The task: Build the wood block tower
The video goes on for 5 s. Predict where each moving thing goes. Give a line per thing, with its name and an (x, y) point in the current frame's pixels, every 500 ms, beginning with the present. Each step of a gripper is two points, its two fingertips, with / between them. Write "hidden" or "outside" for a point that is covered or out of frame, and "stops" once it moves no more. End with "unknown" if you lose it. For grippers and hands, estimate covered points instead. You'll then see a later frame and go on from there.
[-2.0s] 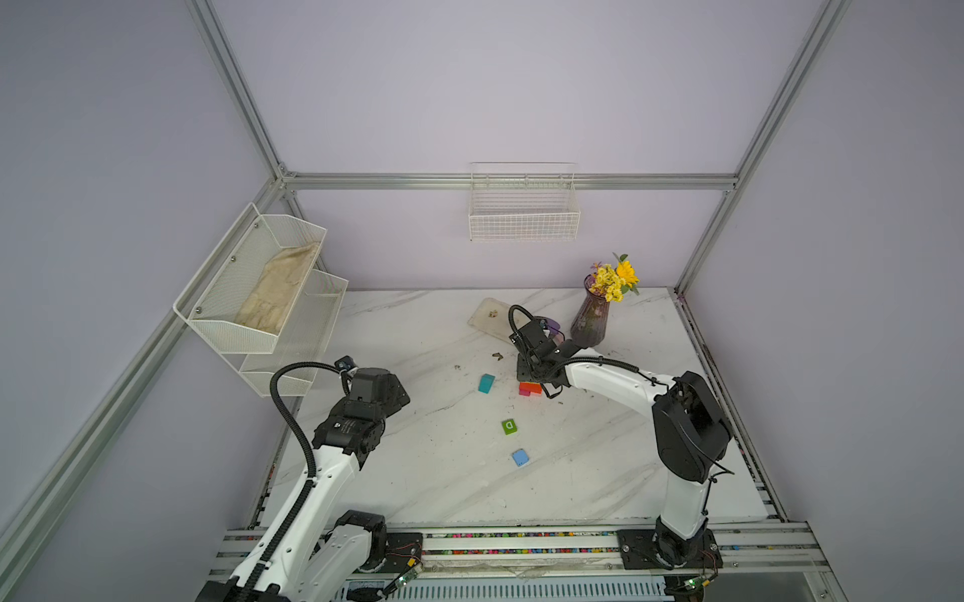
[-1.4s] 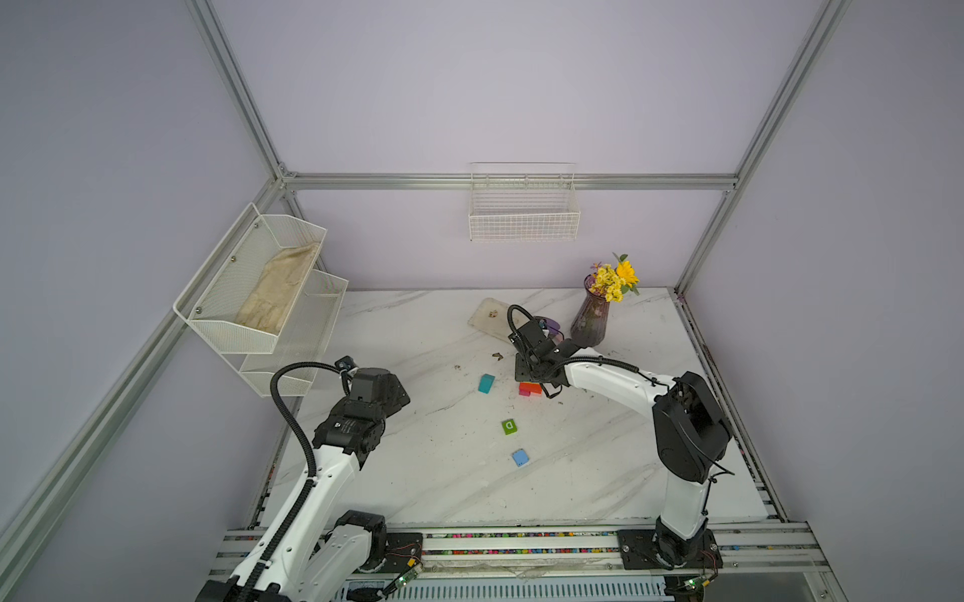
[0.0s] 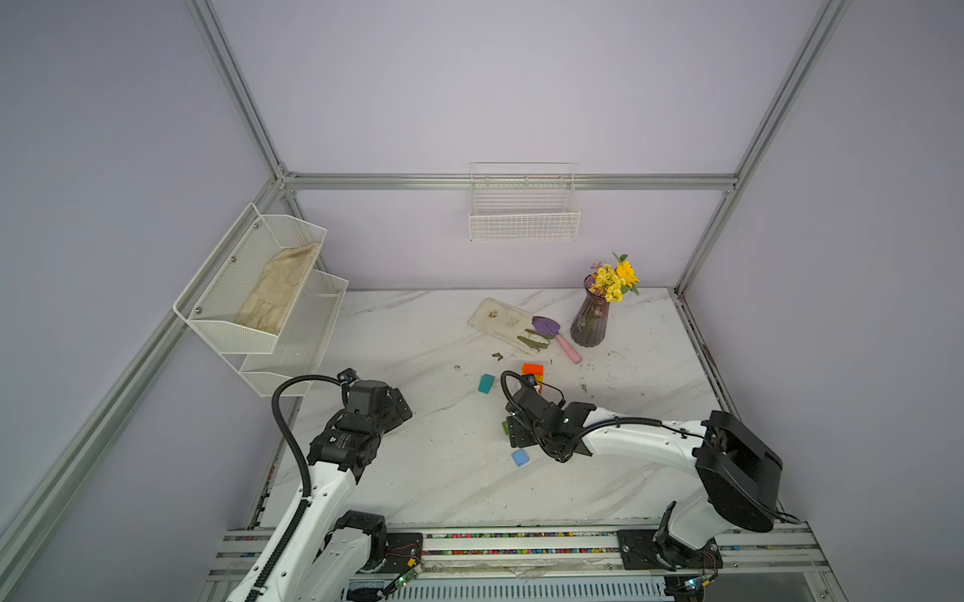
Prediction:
robot's right gripper: (509, 426)/(535, 419) (500, 429)/(519, 423) (503, 426)/(514, 423) (509, 420)/(520, 417) (531, 375)/(542, 375) (548, 350)/(559, 351) (535, 357)/(546, 358) (535, 358)/(546, 358) stops

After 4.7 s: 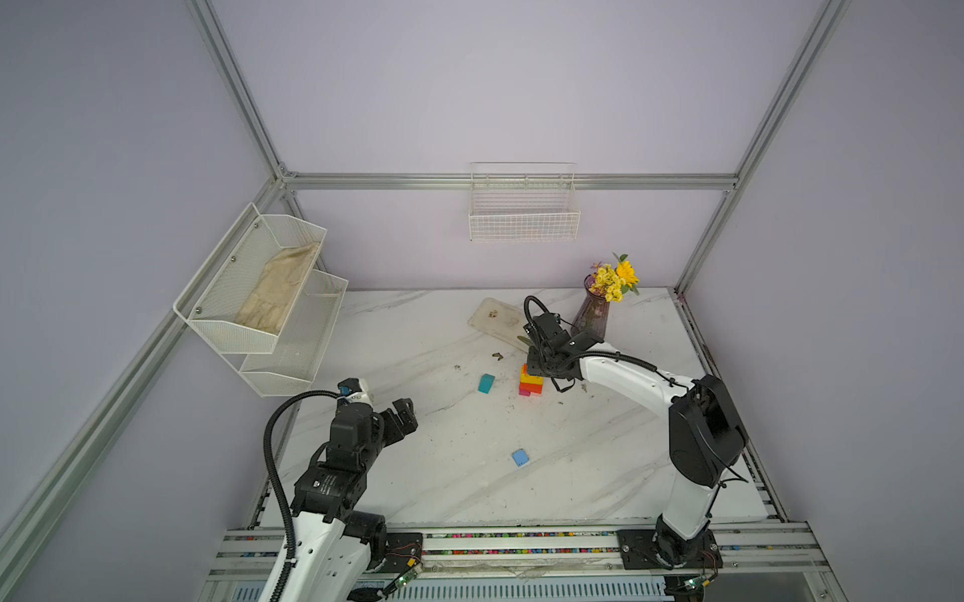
robot's left gripper: (374, 419)/(411, 402) (374, 419)/(411, 402) (374, 419)/(410, 402) (374, 419)/(410, 402) (374, 419)/(410, 402) (391, 416)/(425, 401) (475, 427)/(504, 448) (506, 446)/(525, 475) (522, 444)/(535, 464) (517, 452)/(529, 469) (519, 448)/(526, 458)
robot's right gripper: (531, 362)/(547, 363) (529, 363)/(546, 364) (529, 363)/(544, 364) (528, 366)/(544, 366) (529, 365)/(545, 365) (546, 367)/(573, 368) (573, 369)/(601, 374) (585, 367)/(610, 374) (580, 370)/(604, 376) (581, 368)/(605, 374) (582, 362)/(605, 369)

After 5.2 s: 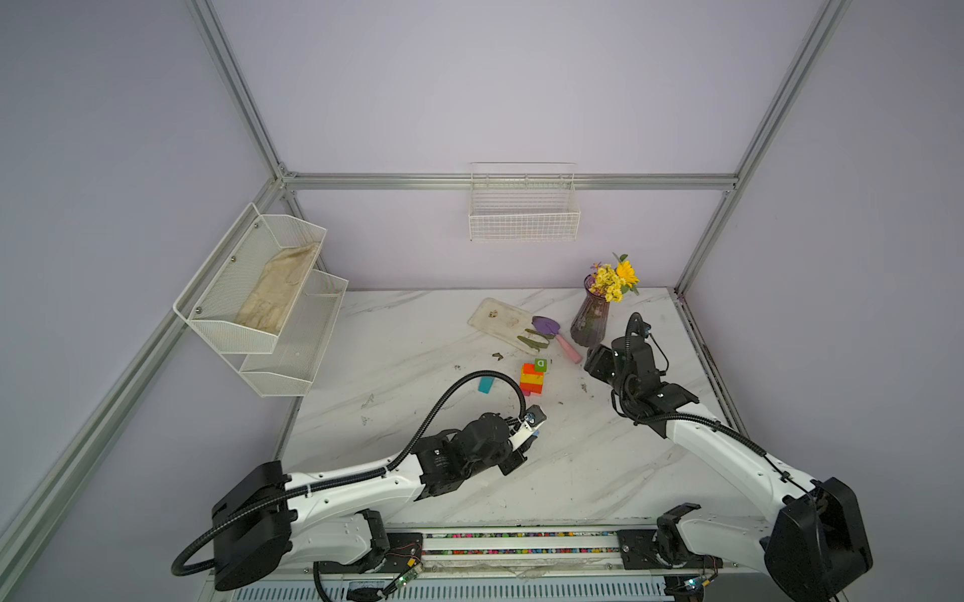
robot's left gripper: (528, 426)/(534, 436) (514, 379)/(519, 391) (523, 372)/(524, 383) (527, 364)/(527, 374) (528, 362)/(528, 371) stops

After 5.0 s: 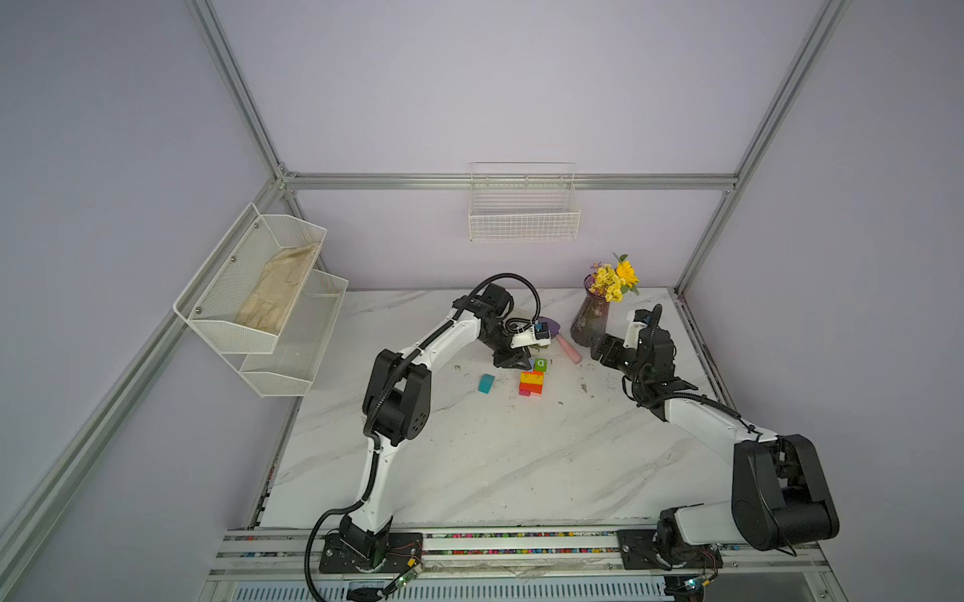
robot's left gripper: (531, 357)/(531, 367) (527, 328)/(531, 340) (494, 356)/(501, 365) (496, 355)/(503, 363) (499, 358)/(505, 366) (502, 363)/(507, 370) (502, 359)/(507, 365) (392, 344)/(427, 346) (352, 392)/(391, 376) (419, 395)/(447, 395) (470, 378)/(493, 383)
robot's right gripper: (590, 335)/(614, 340) (584, 337)/(605, 342) (549, 353)/(570, 355) (549, 352)/(569, 354) (544, 353)/(564, 355) (548, 351)/(570, 353) (554, 348)/(577, 350) (504, 357)/(533, 353) (461, 394)/(493, 386) (488, 371)/(526, 365) (596, 347)/(634, 356)

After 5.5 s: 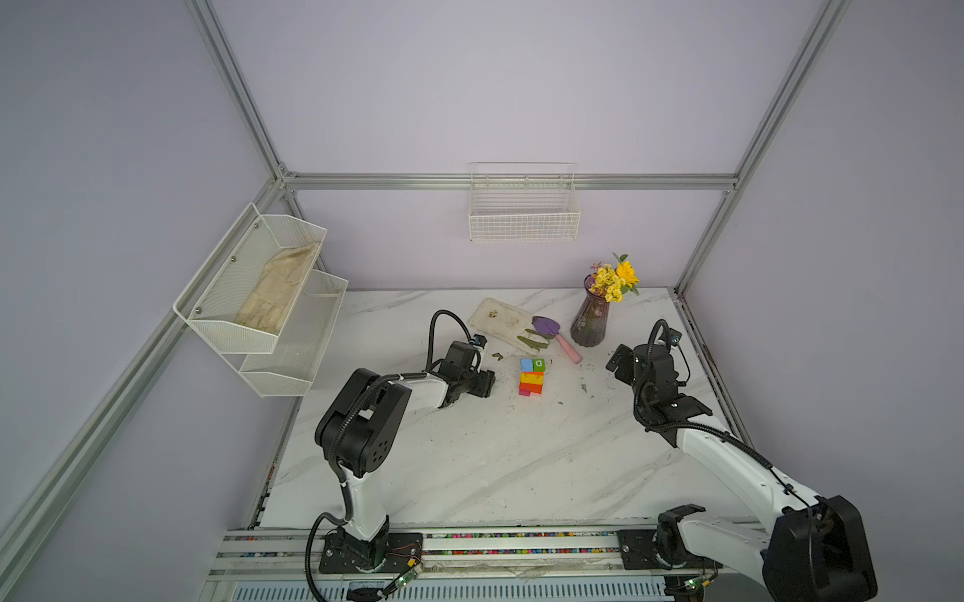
teal roof block: hidden hidden hidden hidden (484, 332) (508, 324) (518, 336) (531, 348) (541, 363) stops
robot's left gripper: (474, 373)/(494, 379) (479, 375)/(489, 379) (480, 375)/(489, 379) (478, 374)/(486, 377) (478, 327)/(487, 334) (509, 319)/(514, 330) (516, 330)/(519, 340) (532, 348)/(533, 358) (544, 357)/(545, 367) stops

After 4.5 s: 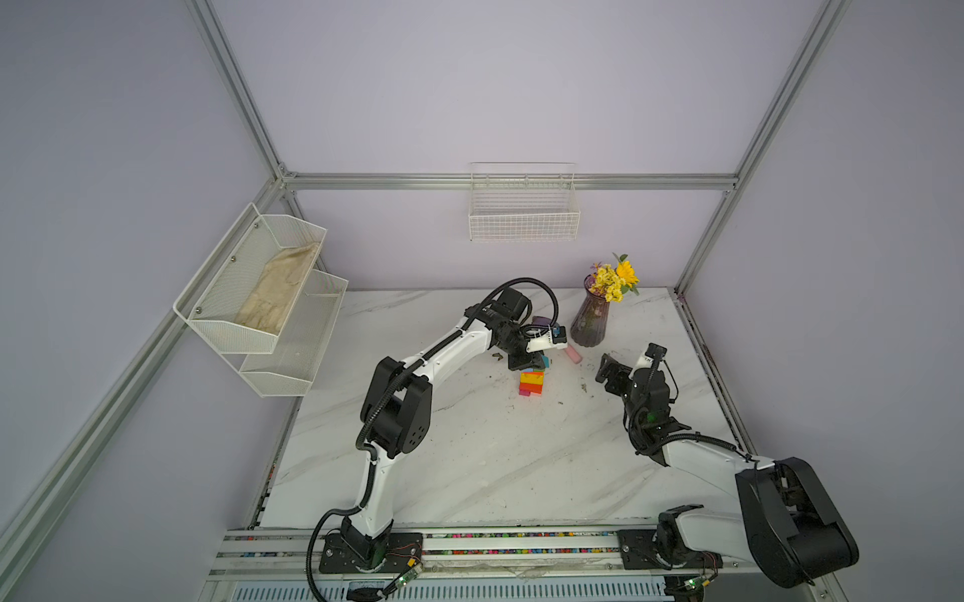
robot's left gripper: (544, 356)/(545, 366) (542, 357)/(543, 367) (540, 356)/(541, 366) (540, 354)/(541, 367) (539, 354)/(540, 366) (539, 353)/(540, 366) (539, 315)/(547, 355) (391, 326)/(431, 334) (361, 370)/(399, 368) stops
robot's right gripper: (605, 356)/(637, 365) (604, 357)/(637, 366) (604, 358)/(636, 367) (603, 355)/(636, 364) (603, 355)/(636, 364) (603, 354)/(636, 364) (605, 354)/(638, 364) (650, 357)/(684, 379) (637, 369)/(673, 382) (624, 356)/(659, 363) (620, 357)/(655, 362)

